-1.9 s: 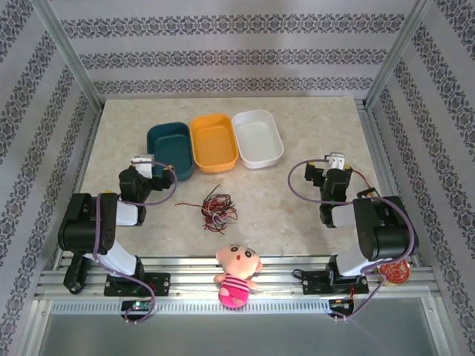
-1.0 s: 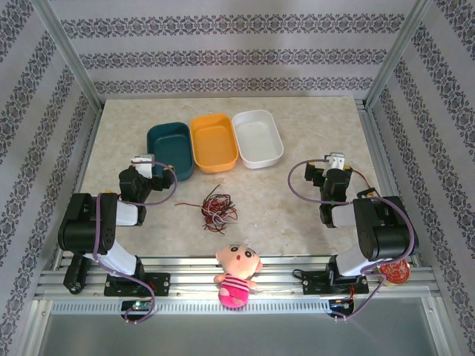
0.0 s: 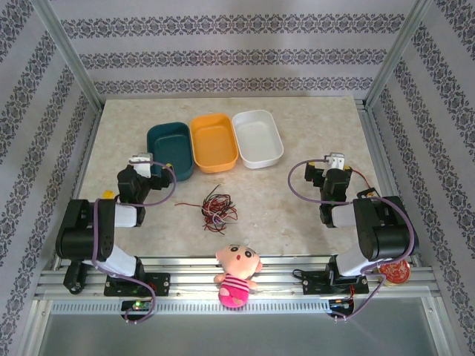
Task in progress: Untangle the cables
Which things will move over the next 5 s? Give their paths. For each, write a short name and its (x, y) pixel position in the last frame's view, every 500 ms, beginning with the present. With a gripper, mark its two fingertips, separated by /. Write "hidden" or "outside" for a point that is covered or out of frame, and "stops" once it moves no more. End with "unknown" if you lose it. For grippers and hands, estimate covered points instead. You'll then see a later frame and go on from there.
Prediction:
black cable: (218, 206) (218, 206) (218, 206) (218, 206) (223, 202) (230, 197) (236, 192) (238, 193) stops
black cable: (217, 211) (217, 211) (217, 211) (217, 211) (223, 208) (229, 204) (235, 200) (237, 201) stops
red cables: (216, 212) (216, 212) (216, 212) (216, 212) (222, 208) (229, 202) (236, 197) (238, 197) (239, 199) stops
white cable: (217, 217) (217, 217) (217, 217) (217, 217) (222, 213) (228, 208) (234, 203) (236, 203) (236, 205) (236, 205) (239, 202)
short black cable: (213, 208) (213, 208) (213, 208) (213, 208) (218, 204) (224, 200) (230, 196) (231, 196) (232, 198) (232, 198) (235, 196)
robot's left gripper: (143, 162)/(167, 165) (129, 153)/(156, 154) (150, 154)/(176, 153) (182, 193)/(204, 192) (200, 216)/(214, 214) (225, 194)/(226, 194) (233, 188)/(233, 188) (234, 191)/(235, 191) (234, 193)/(235, 193) stops
robot's right gripper: (314, 162)/(340, 166) (326, 149)/(353, 155) (303, 149)/(331, 153) (255, 173)/(276, 172) (247, 187)/(264, 186) (253, 183)/(267, 184) (252, 186)/(260, 185) (247, 185)/(254, 183) (247, 187)/(254, 185) (245, 189)/(253, 187) (256, 184)/(256, 184)

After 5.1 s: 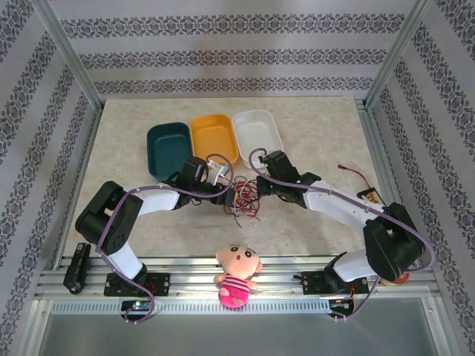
black cable: (242, 194) (244, 190) (243, 189) (243, 189) (243, 189) (243, 190) (243, 190) (243, 191) (245, 190) (249, 188) (252, 186)
black cable: (240, 202) (241, 200) (241, 199) (241, 199) (241, 199) (241, 199) (241, 199) (241, 199) (244, 198) (248, 195) (252, 195)
red cables: (243, 199) (243, 198) (242, 198) (242, 198) (242, 198) (242, 199) (242, 199) (242, 200) (244, 198) (249, 196) (253, 197)
robot's left gripper: (231, 193)/(237, 195) (230, 190)/(232, 191) (230, 191)/(230, 191) (233, 189)/(233, 189) (235, 187)/(235, 187) (235, 187)/(235, 187) (235, 188)/(235, 188) (235, 187)/(235, 187) (234, 186)/(235, 187) (229, 183)/(238, 188) (233, 183)/(244, 191)
robot's right gripper: (261, 181)/(261, 181) (265, 185)/(265, 185) (255, 188)/(263, 187) (249, 181)/(254, 180) (245, 185)/(251, 183) (248, 186)/(253, 184) (247, 185)/(251, 184) (247, 185)/(251, 184) (253, 181)/(253, 181) (256, 176)/(256, 176) (253, 174)/(253, 174)

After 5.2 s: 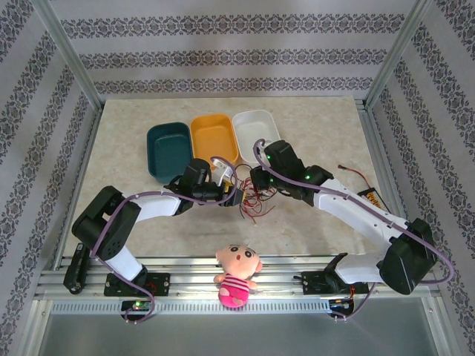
black cable: (252, 186) (249, 190) (254, 188) (259, 183) (260, 172) (260, 159) (260, 147) (264, 132) (272, 121) (279, 111) (288, 88)
black cable: (253, 196) (248, 197) (249, 195) (252, 195) (258, 195) (262, 197) stops
red cables: (255, 198) (247, 197) (249, 198) (252, 199) (258, 199) (264, 197) stops
white cable: (249, 197) (244, 195) (245, 195) (248, 195) (253, 197) stops
robot's left gripper: (236, 188)/(245, 194) (232, 183)/(235, 184) (226, 183)/(228, 184) (222, 185)/(223, 185) (223, 185)/(223, 185) (221, 185)/(229, 188) (232, 180)/(245, 195) (249, 167)/(261, 182) (259, 171)/(259, 172) (249, 188)/(249, 189) (246, 192)/(246, 192)
robot's right gripper: (253, 175)/(253, 175) (257, 186)/(257, 186) (269, 195)/(269, 195) (290, 179)/(290, 179) (283, 161)/(283, 161) (281, 146)/(281, 146) (280, 138)/(280, 138) (278, 128)/(278, 128) (279, 124)/(279, 124) (297, 108)/(297, 108) (310, 83)/(310, 83)

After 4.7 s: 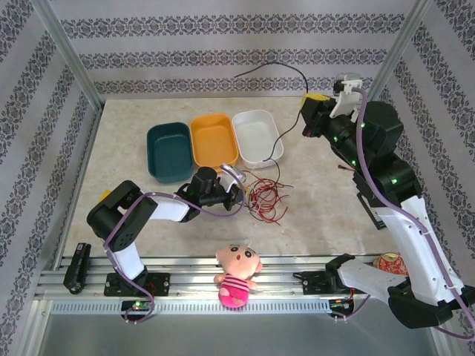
black cable: (283, 106) (287, 81) (271, 90) (259, 99) (251, 116) (258, 132) (257, 141) (256, 144) stops
robot's left gripper: (247, 190)/(247, 190) (244, 193)/(245, 194) (243, 191)/(244, 192) (239, 194)/(240, 195) stops
robot's right gripper: (305, 97)/(305, 97) (306, 82)/(306, 82) (283, 83)/(283, 83) (272, 86)/(272, 86) (259, 101)/(259, 101) (271, 124)/(271, 124) (275, 142)/(275, 142) (264, 141)/(272, 143) (272, 140)/(283, 142) (282, 181)/(296, 186) (269, 191)/(282, 198)

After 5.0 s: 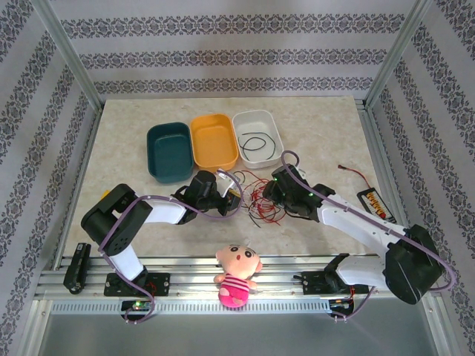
black cable: (264, 202) (264, 203) (266, 194) (267, 185) (267, 170) (268, 150) (270, 134) (270, 127) (269, 130) (267, 134) (265, 142)
robot's left gripper: (239, 196)/(241, 198) (239, 196)/(241, 197) (240, 194)/(241, 194) (240, 194)/(240, 195) (240, 195)/(240, 195) (240, 195)/(240, 195) (240, 195)/(241, 196) (236, 193)/(244, 198) (229, 184)/(246, 196) (214, 180)/(235, 191) (207, 180)/(229, 190)
robot's right gripper: (269, 191)/(282, 198) (267, 193)/(272, 196) (269, 189)/(269, 189) (271, 179)/(271, 179) (269, 164)/(269, 164) (270, 149)/(270, 149) (275, 128)/(275, 128) (278, 115)/(278, 115) (273, 112)/(273, 112) (268, 118)/(268, 118) (261, 128)/(261, 128)

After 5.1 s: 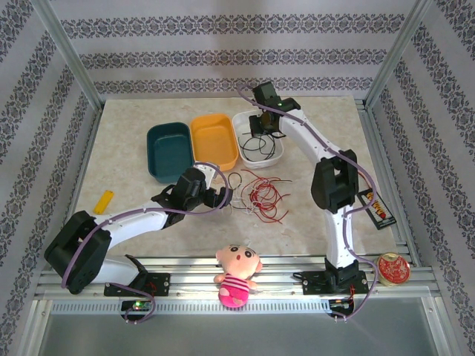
short black cable: (235, 190) (235, 190) (235, 190) (235, 190) (235, 190) (235, 190) (235, 190) (235, 190) (235, 190) (233, 191) (227, 197)
robot's left gripper: (206, 180)/(229, 190) (204, 180)/(227, 188) (201, 179)/(224, 185) (199, 179)/(223, 185) (204, 177)/(228, 184) (217, 178)/(238, 186) (230, 183)/(251, 192) (239, 185)/(254, 192) (228, 177)/(241, 181) (220, 184)/(230, 187) (239, 203)/(243, 204)
robot's right gripper: (261, 129)/(261, 129) (261, 135)/(265, 135) (258, 127)/(271, 126) (262, 122)/(279, 121) (279, 153)/(308, 155) (288, 183)/(315, 189) (291, 194)/(317, 203) (291, 195)/(309, 203) (289, 194)/(306, 201) (288, 193)/(306, 200) (283, 186)/(301, 192)

